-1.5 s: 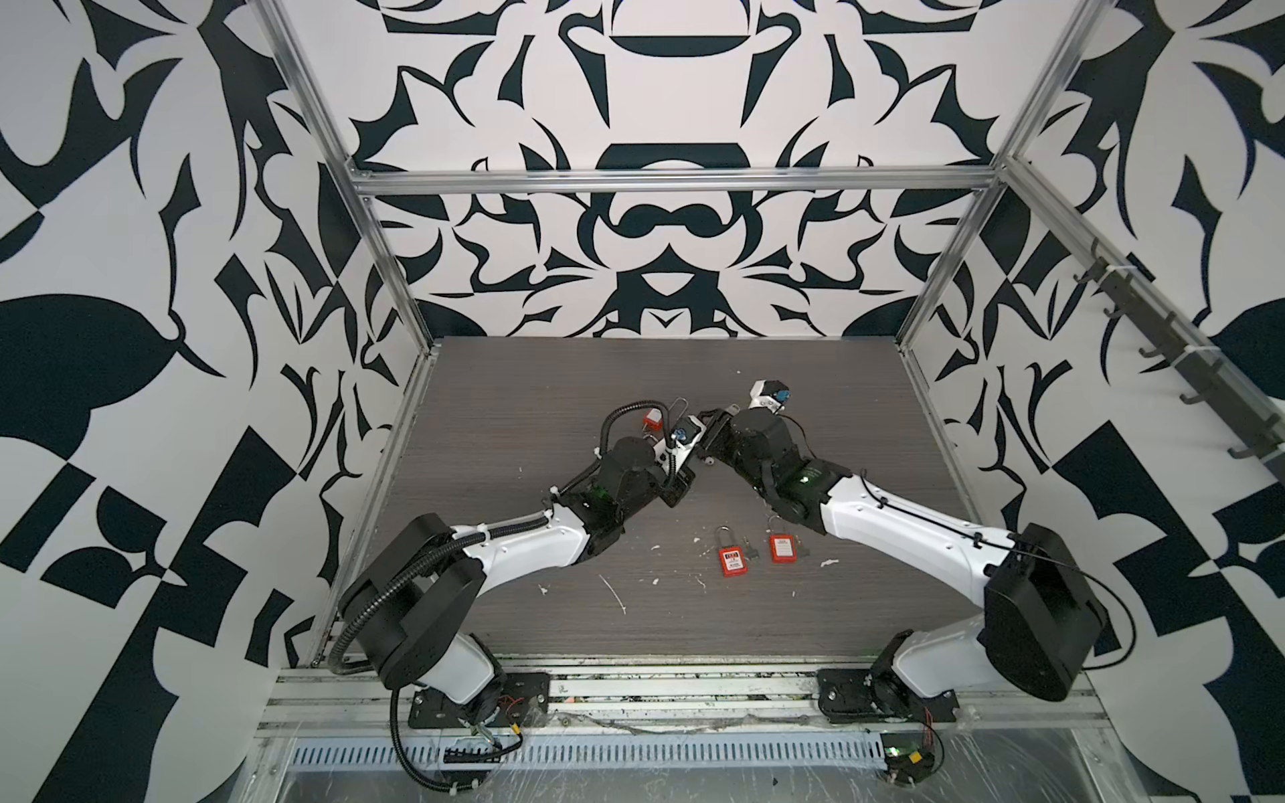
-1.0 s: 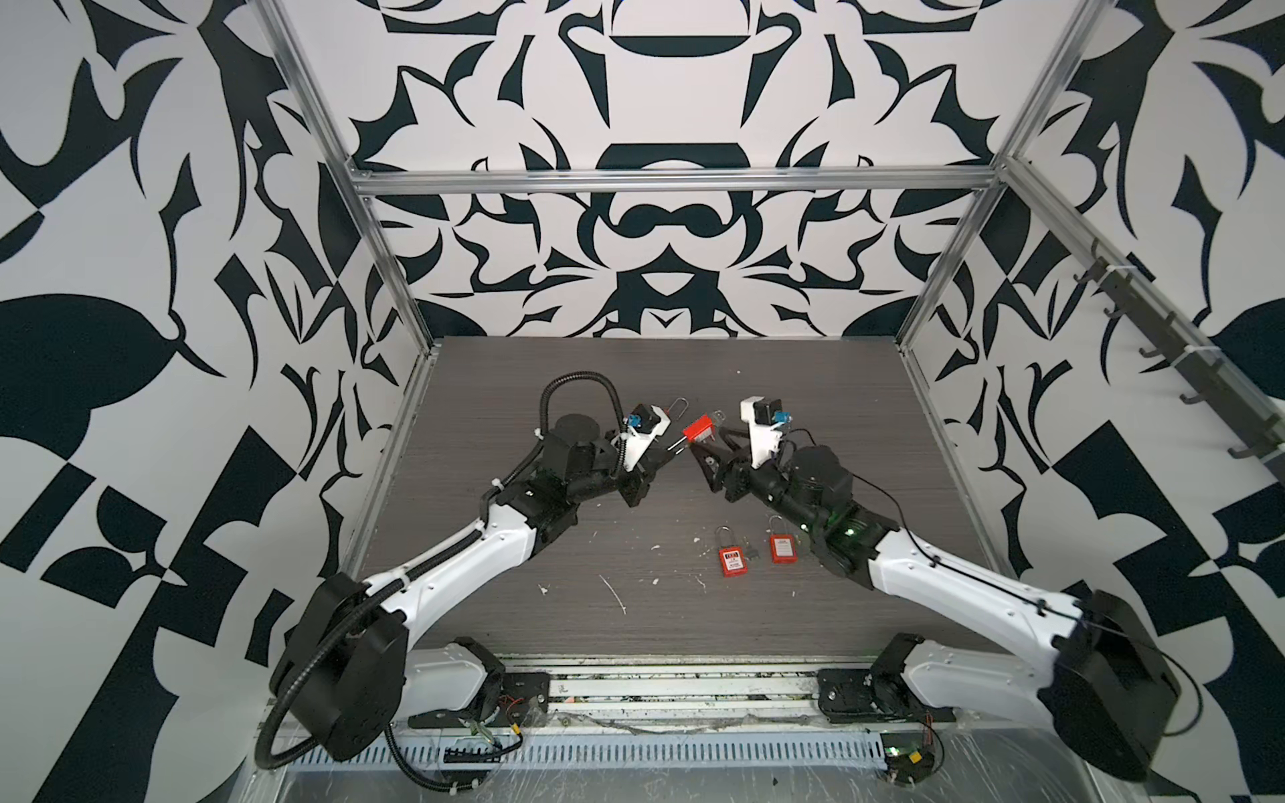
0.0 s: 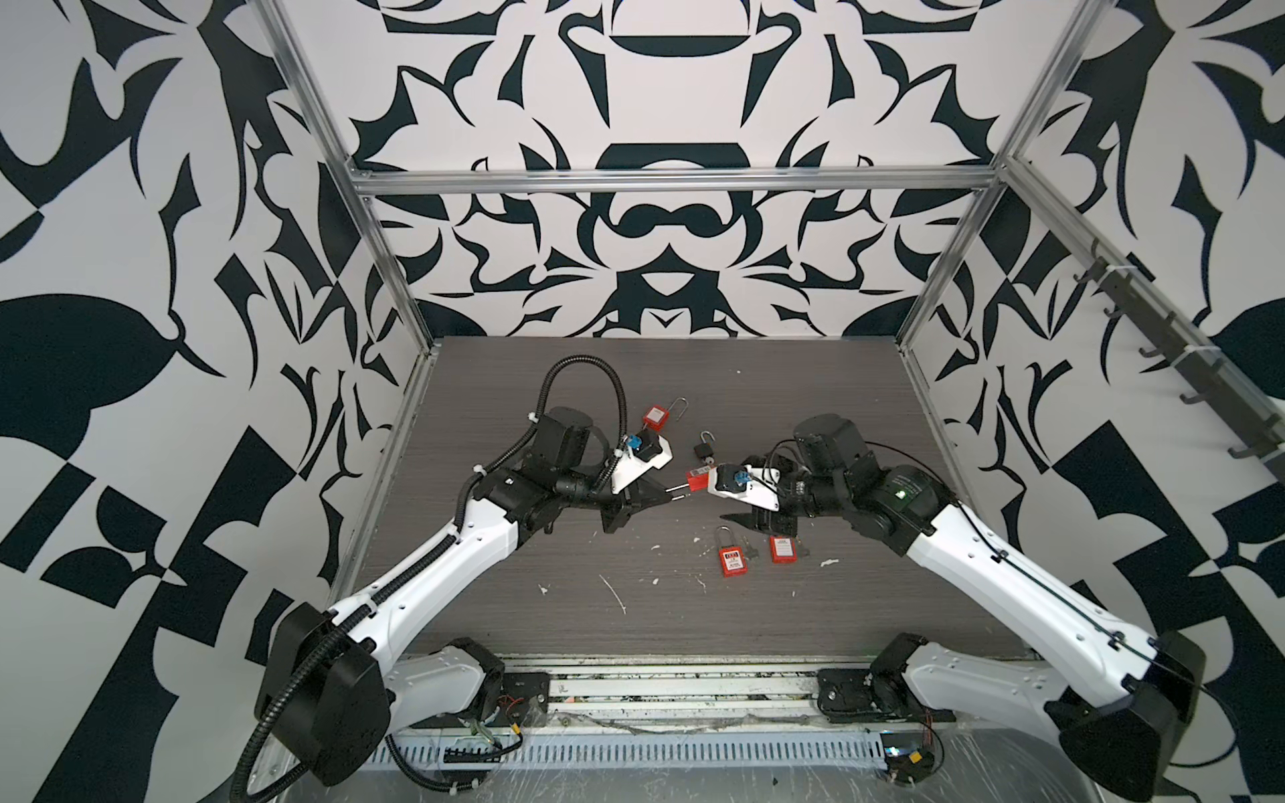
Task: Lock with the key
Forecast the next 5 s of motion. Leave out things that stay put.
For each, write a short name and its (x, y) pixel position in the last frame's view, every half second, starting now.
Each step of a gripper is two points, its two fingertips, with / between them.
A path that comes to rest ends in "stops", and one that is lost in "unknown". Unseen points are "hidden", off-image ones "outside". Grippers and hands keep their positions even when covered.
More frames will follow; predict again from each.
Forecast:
red padlock: (701, 482) (706, 493) (712, 505) (716, 513) stops
robot's left gripper: (671, 496)/(671, 498) (679, 502)/(679, 504) (684, 513)/(684, 515) (687, 519)/(688, 521) stops
robot's right gripper: (722, 516)/(725, 480) (726, 514)/(726, 480) (720, 514)/(719, 501) (721, 520)/(720, 508) (717, 520)/(716, 507) (718, 526)/(717, 513) (714, 526)/(713, 513) stops

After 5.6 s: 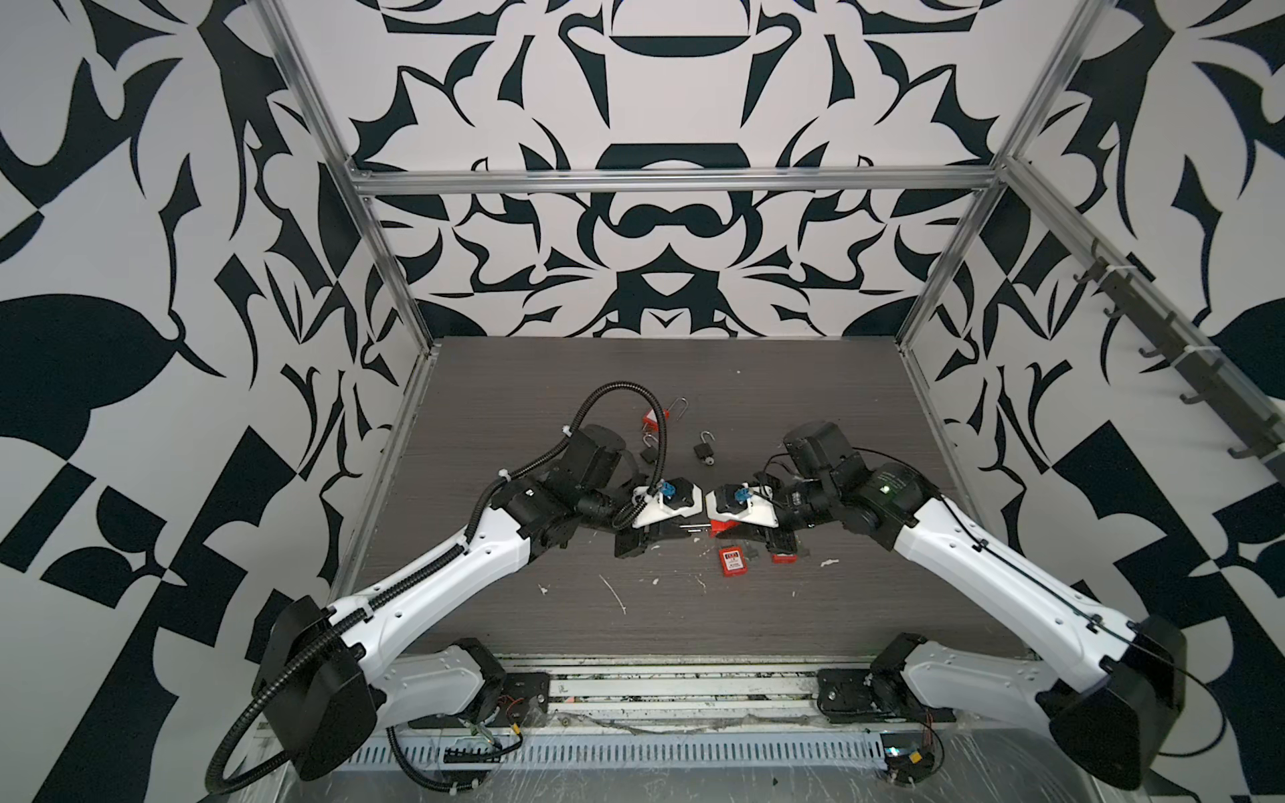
red padlock: (719, 524) (721, 524) (721, 522) (714, 525) (710, 526) (706, 516) (703, 503) (704, 512) (704, 518) (703, 522) (697, 526)
robot's right gripper: (718, 534)/(717, 521) (718, 533)/(717, 520) (715, 532)/(713, 519) (707, 538)/(705, 526) (704, 538)/(702, 525) (701, 537)/(699, 526) (727, 537)/(726, 485) (737, 518)/(739, 492) (732, 516)/(733, 507) (728, 524)/(728, 523) (750, 527)/(750, 526)

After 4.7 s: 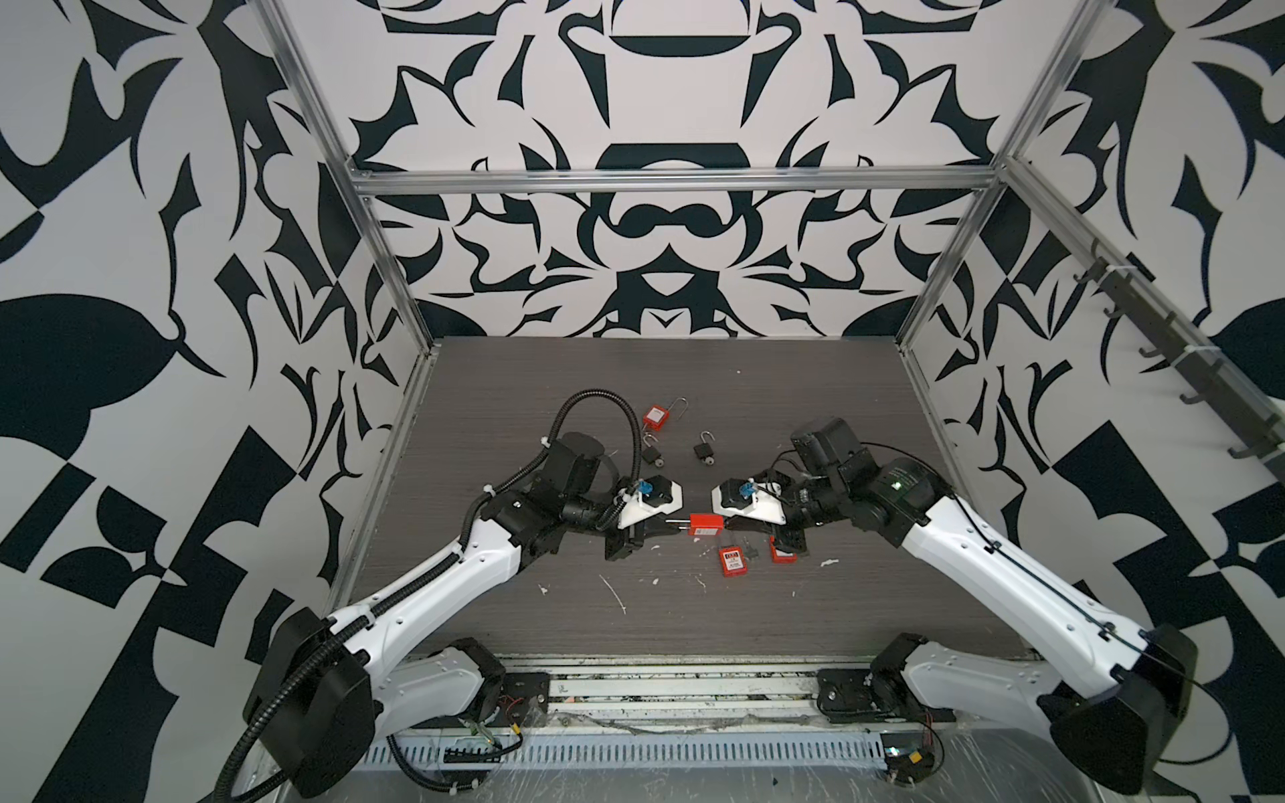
red padlock: (703, 524) (693, 528) (685, 538) (678, 550) (673, 567) (681, 566) (681, 566) (681, 566) (694, 564) (702, 560) hidden
robot's left gripper: (678, 527)/(678, 529) (667, 530)/(667, 531) (654, 543)/(654, 544) (653, 549)/(653, 550) (646, 572)/(646, 573) (660, 559)/(659, 563) (662, 532)/(662, 549) (662, 549)/(664, 567) (679, 554)/(682, 572) (680, 544)/(685, 563) (634, 513)/(645, 529)
robot's right gripper: (728, 525)/(728, 524) (758, 524)/(758, 524) (765, 497)/(765, 497) (752, 517)/(752, 517) (745, 529)/(745, 529) (733, 535)/(734, 534) (730, 538)/(731, 538) (728, 548)/(728, 547) (751, 522)/(752, 522) (748, 541)/(749, 541) (715, 546)/(715, 546)

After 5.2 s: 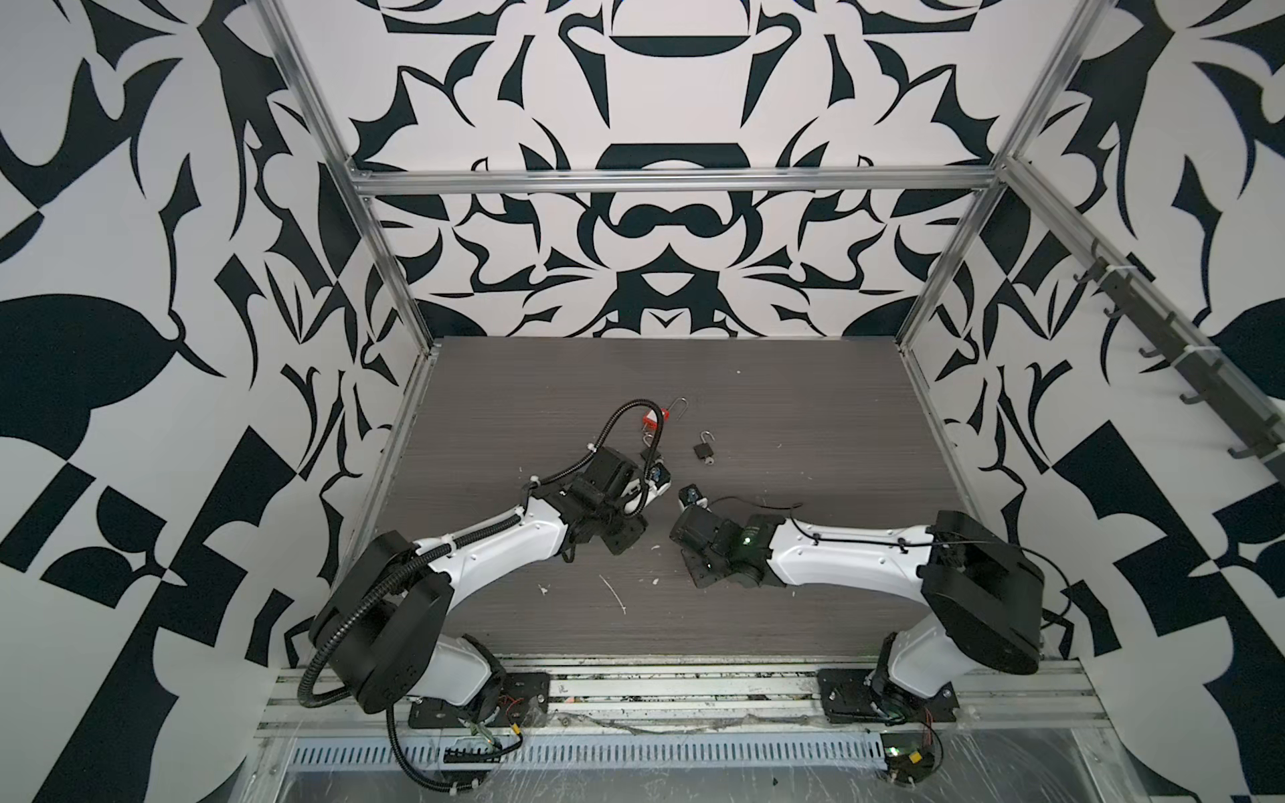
robot's left gripper: (630, 511)/(642, 527) (622, 509)/(635, 524) (625, 512)/(638, 527) (625, 512)/(639, 527) (625, 510)/(639, 525) (624, 494)/(641, 510) (604, 456)/(631, 472) (589, 448)/(616, 460) (591, 446)/(618, 458) (613, 448)/(635, 471) (635, 464)/(642, 496)
robot's right gripper: (703, 552)/(704, 552) (676, 561)/(676, 561) (701, 555)/(701, 554) (692, 567)/(693, 566) (685, 554)/(714, 540) (685, 542)/(711, 524) (666, 482)/(693, 463) (646, 467)/(668, 450) (644, 457)/(655, 448) (668, 482)/(674, 470) (678, 494)/(679, 478)

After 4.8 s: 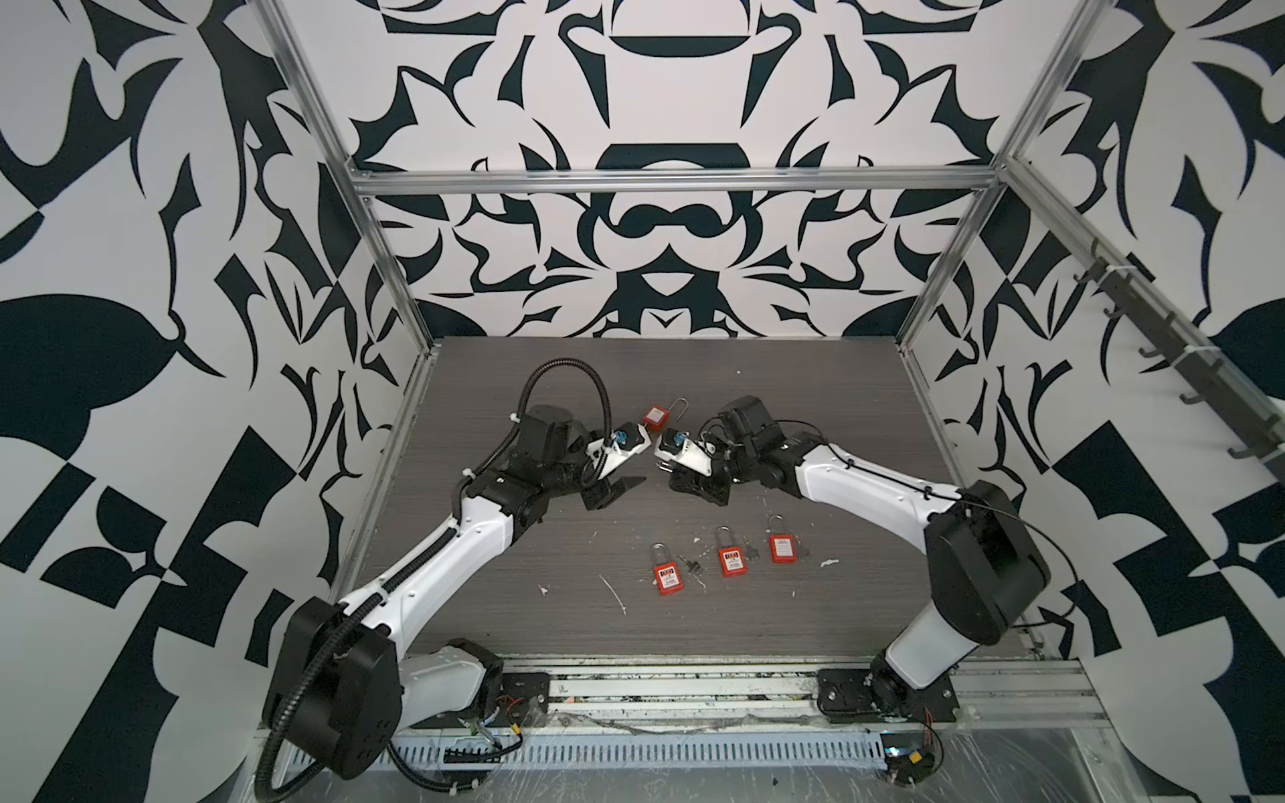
small black padlock: hidden (675, 486) (675, 497) (677, 501) (678, 506) (682, 515) (687, 515) (684, 520) (690, 525) (699, 527) (704, 524)
robot's left gripper: (629, 448)/(643, 478) (647, 475)/(649, 506) (661, 480)/(661, 501) (666, 497)/(666, 501) (667, 504)/(667, 507) (670, 513)/(670, 515) (672, 515)/(672, 517) (672, 526)/(672, 528) (675, 526)/(676, 529) (691, 533)/(691, 535) (699, 526)/(699, 528)
robot's right gripper: (673, 486)/(676, 471) (680, 502)/(680, 485) (683, 516)/(682, 499) (685, 518)/(683, 502) (686, 522)/(684, 505) (683, 530)/(682, 504) (701, 522)/(701, 493) (695, 534)/(693, 515) (691, 533)/(691, 525) (699, 541)/(699, 534) (705, 534)/(706, 527)

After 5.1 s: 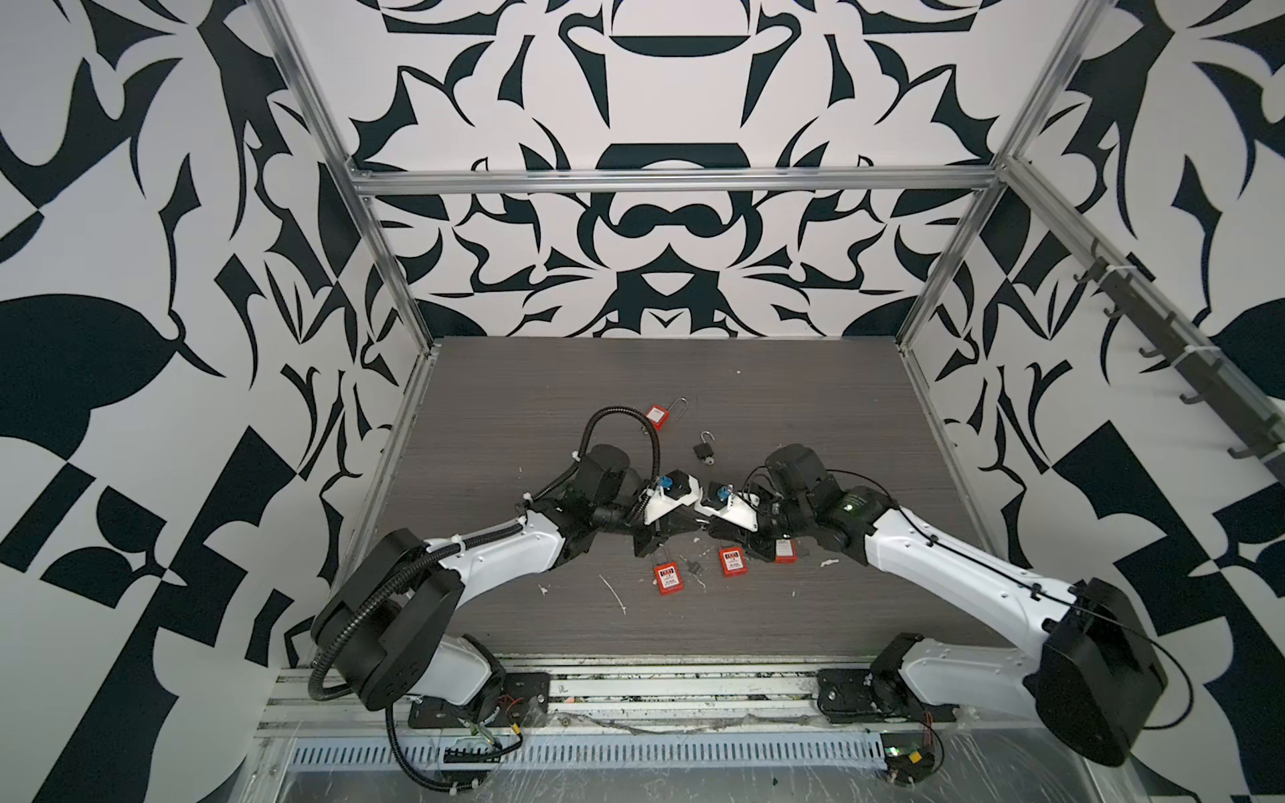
small black padlock: (705, 524) (705, 528) (705, 532) (703, 534) (703, 534) (701, 536) (690, 536) (665, 544) (638, 568) (625, 585) (620, 593)
robot's left gripper: (701, 526)/(701, 528) (701, 531)/(701, 533) (696, 532)/(696, 534) (686, 531)/(686, 534) (686, 532)/(686, 534) (683, 534)/(683, 536) (674, 535)/(674, 537) (657, 533)/(657, 535) (625, 565)/(625, 566) (615, 582)/(615, 584) (610, 590)/(610, 591)
robot's right gripper: (707, 534)/(708, 527) (704, 537)/(705, 530) (704, 543)/(705, 518) (726, 545)/(727, 528) (717, 540)/(718, 532) (715, 539)/(715, 538) (737, 535)/(737, 534) (735, 525)/(735, 524) (728, 520)/(728, 519) (704, 538)/(705, 537) (697, 527)/(698, 527)

